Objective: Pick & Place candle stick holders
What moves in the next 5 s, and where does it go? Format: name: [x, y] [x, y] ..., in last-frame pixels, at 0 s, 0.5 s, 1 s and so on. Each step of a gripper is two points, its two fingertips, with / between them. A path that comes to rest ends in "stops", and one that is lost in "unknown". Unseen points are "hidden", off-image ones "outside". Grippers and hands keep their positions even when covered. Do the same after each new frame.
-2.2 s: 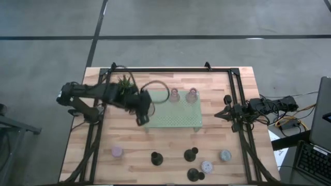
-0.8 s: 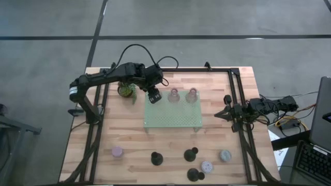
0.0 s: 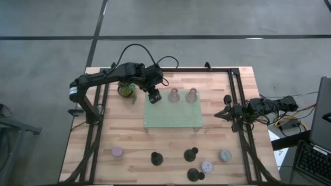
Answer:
robot's left gripper: [154, 87]/[157, 93] [144, 88]/[148, 95] [129, 111]/[134, 121] [119, 136]/[125, 147] [117, 145]/[123, 155] [116, 148]/[122, 157] [116, 150]/[123, 159] [118, 151]/[124, 160] stops

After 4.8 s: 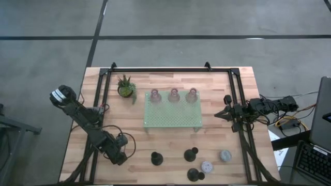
purple candle tin: hidden hidden hidden [143, 117] [153, 108] stops
robot's left gripper: [119, 151]/[124, 159] [124, 147]/[128, 155] [132, 133]/[135, 141] [143, 112]/[145, 120] [154, 104]/[157, 113] [156, 105]/[159, 115] [155, 104]/[158, 113] [155, 104]/[159, 113] [155, 102]/[159, 113] stops

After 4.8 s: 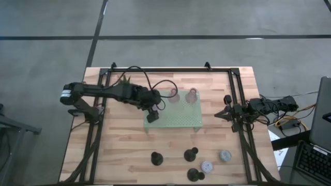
robot's left gripper: [153, 101]/[158, 112] [152, 107]/[155, 117] [151, 119]/[152, 122] [145, 121]/[145, 122] [140, 129]/[140, 130] [136, 125]/[136, 126] [133, 122]/[132, 123] [129, 120]/[129, 121] stops
robot's right gripper: [214, 116]/[214, 116] [214, 116]/[214, 116] [214, 116]/[214, 116] [214, 116]/[214, 116] [214, 116]/[214, 116] [218, 112]/[217, 112] [218, 109]/[218, 109] [211, 119]/[211, 119] [216, 132]/[217, 128] [223, 156]/[224, 145] [225, 159]/[227, 147]

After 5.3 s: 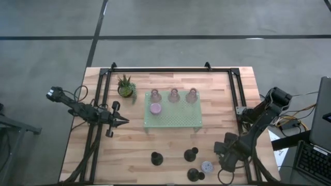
robot's right gripper: [224, 161]/[225, 148] [224, 161]/[226, 149] [224, 162]/[225, 150] [223, 161]/[224, 150] [223, 161]/[224, 151] [224, 160]/[224, 150] [221, 153]/[221, 142] [209, 139]/[209, 128] [199, 127]/[198, 116] [193, 120]/[193, 109] [191, 117]/[191, 106]

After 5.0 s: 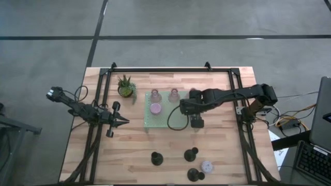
robot's right gripper: [191, 117]/[191, 106] [190, 116]/[190, 103] [199, 114]/[200, 103] [203, 112]/[203, 111] [201, 114]/[201, 114] [196, 115]/[196, 115] [197, 113]/[197, 113] [195, 112]/[195, 112] [192, 109]/[192, 109] [188, 109]/[188, 109] [184, 109]/[184, 109]

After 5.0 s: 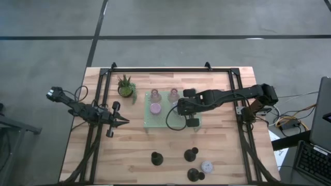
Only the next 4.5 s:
robot's right gripper: [184, 109]/[184, 109] [181, 111]/[181, 110] [183, 108]/[183, 108] [180, 105]/[180, 105] [183, 106]/[183, 106] [198, 118]/[198, 118] [212, 144]/[212, 141] [209, 165]/[208, 154] [209, 175]/[207, 160] [207, 165]/[206, 150]

